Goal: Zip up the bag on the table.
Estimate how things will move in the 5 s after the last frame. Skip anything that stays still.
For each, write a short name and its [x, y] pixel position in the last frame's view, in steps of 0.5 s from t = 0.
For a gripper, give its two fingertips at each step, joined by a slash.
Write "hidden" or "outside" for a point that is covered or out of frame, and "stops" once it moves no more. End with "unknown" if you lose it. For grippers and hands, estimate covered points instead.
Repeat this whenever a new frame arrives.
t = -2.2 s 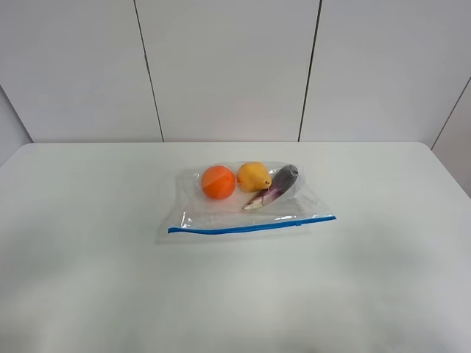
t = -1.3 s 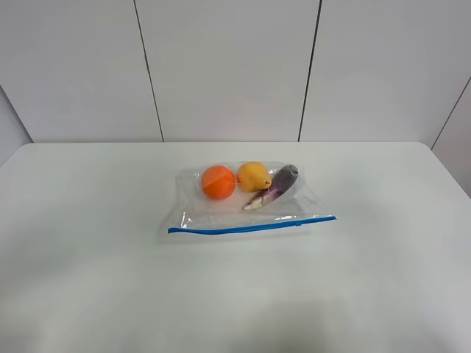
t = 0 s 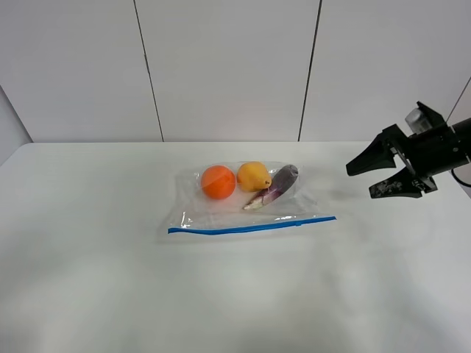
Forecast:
clear zip bag with blue zipper holding produce: [249, 199] [249, 199] [249, 199] [249, 199] [249, 199] [249, 199] [249, 199] [249, 199] [246, 188] [232, 178] [224, 176]
right gripper: [347, 170]/[370, 192] [326, 196]/[344, 222] [316, 205]/[330, 225] [312, 210]/[322, 225] [313, 214]/[322, 227] [311, 217]/[321, 230] [313, 218]/[318, 226] [313, 219]/[315, 223] [312, 201]/[314, 205] [292, 185]/[293, 189] [282, 179]/[283, 183]

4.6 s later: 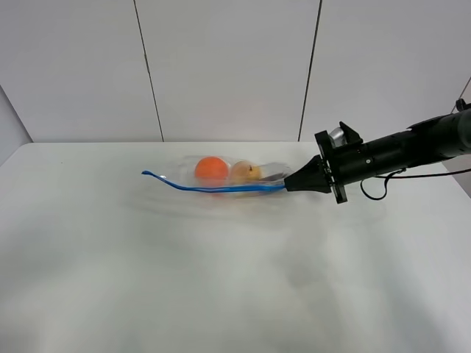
left gripper: outside outside outside [125, 87]/[96, 93] [215, 140]/[190, 143] [244, 158]/[234, 167] [258, 167]/[264, 184] [264, 172]/[275, 191] [264, 174]/[274, 190] [265, 177]/[273, 190] [266, 181]/[269, 184]

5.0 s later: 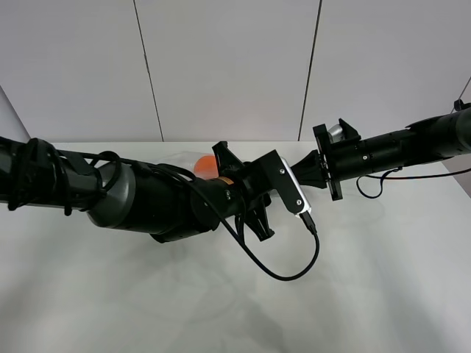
clear zip bag with blue zipper holding produce: [223, 175] [223, 175] [224, 174] [226, 172] [229, 169] stops
left gripper: [266, 181]/[269, 184] [265, 180]/[267, 183] [252, 173]/[254, 176] [234, 165]/[236, 168] [202, 154]/[205, 157] [174, 147]/[177, 151] [158, 142]/[164, 153] [141, 138]/[151, 155] [131, 140]/[141, 155] [129, 140]/[139, 150] [158, 140]/[154, 150]
right gripper: [281, 178]/[282, 182] [281, 178]/[282, 181] [279, 174]/[280, 177] [278, 170]/[279, 174] [277, 167]/[277, 171] [275, 168]/[276, 172] [278, 171]/[278, 175] [280, 174]/[280, 178] stops

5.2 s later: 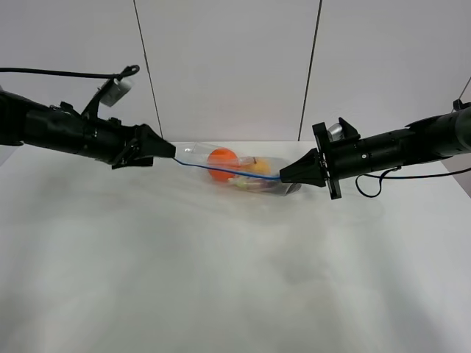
clear zip bag with blue zipper holding produce: [232, 168] [232, 170] [232, 171] [232, 171] [232, 171] [232, 178] [232, 191] [231, 200] stops
left gripper: [175, 152]/[153, 162] [102, 173]/[62, 174] [82, 185]/[35, 186] [57, 186]/[4, 188] outside outside outside outside outside outside outside
right gripper: [280, 175]/[280, 179] [280, 177]/[281, 180] [280, 178]/[281, 182] [280, 178]/[281, 182] [280, 178]/[281, 182] [287, 177]/[297, 185] [299, 176]/[325, 191] [356, 170]/[397, 172] [389, 168]/[439, 165] [434, 247]/[468, 249] outside

